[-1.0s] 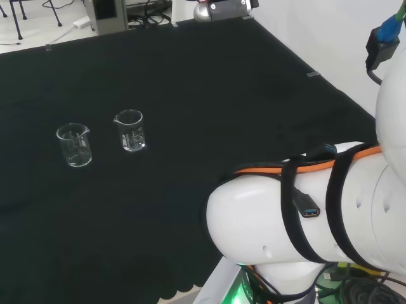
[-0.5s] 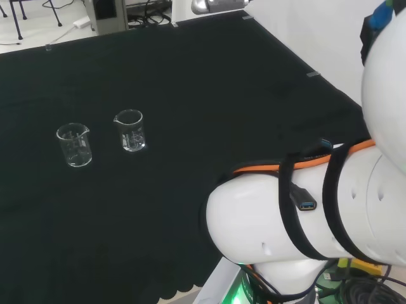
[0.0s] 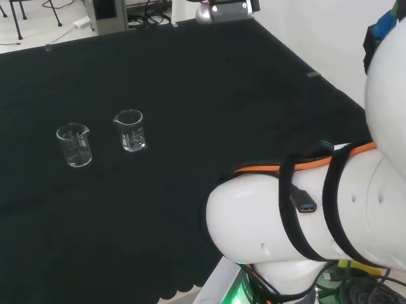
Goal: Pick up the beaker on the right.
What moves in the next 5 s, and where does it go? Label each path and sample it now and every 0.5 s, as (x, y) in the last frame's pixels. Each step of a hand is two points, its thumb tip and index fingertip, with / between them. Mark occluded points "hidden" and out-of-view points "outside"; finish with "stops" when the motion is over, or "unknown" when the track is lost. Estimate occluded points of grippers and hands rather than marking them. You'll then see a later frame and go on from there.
white robot hand: outside (155, 17)/(155, 17) (156, 53)/(157, 40) (152, 83)/(156, 50) (151, 98)/(152, 64) (149, 112)/(148, 78) (147, 122)/(144, 89) (142, 127)/(138, 94) (138, 130)/(133, 97) (133, 133)/(128, 100) (129, 133)/(124, 101)

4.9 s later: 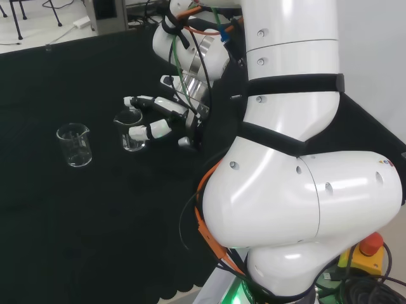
clear glass beaker with liquid: (131, 130) (131, 130) (131, 130) (131, 130) (131, 130) (131, 130) (130, 130) (129, 130) (126, 121) (124, 114) (123, 111)
white robot hand: (130, 133)/(125, 101) (127, 135)/(122, 103) (125, 134)/(120, 103) (124, 134)/(119, 104) (124, 135)/(119, 105) (122, 135)/(116, 106) (120, 135)/(115, 108) (117, 135)/(116, 116) (114, 127)/(113, 108) (112, 121)/(109, 101) (111, 120)/(107, 98)

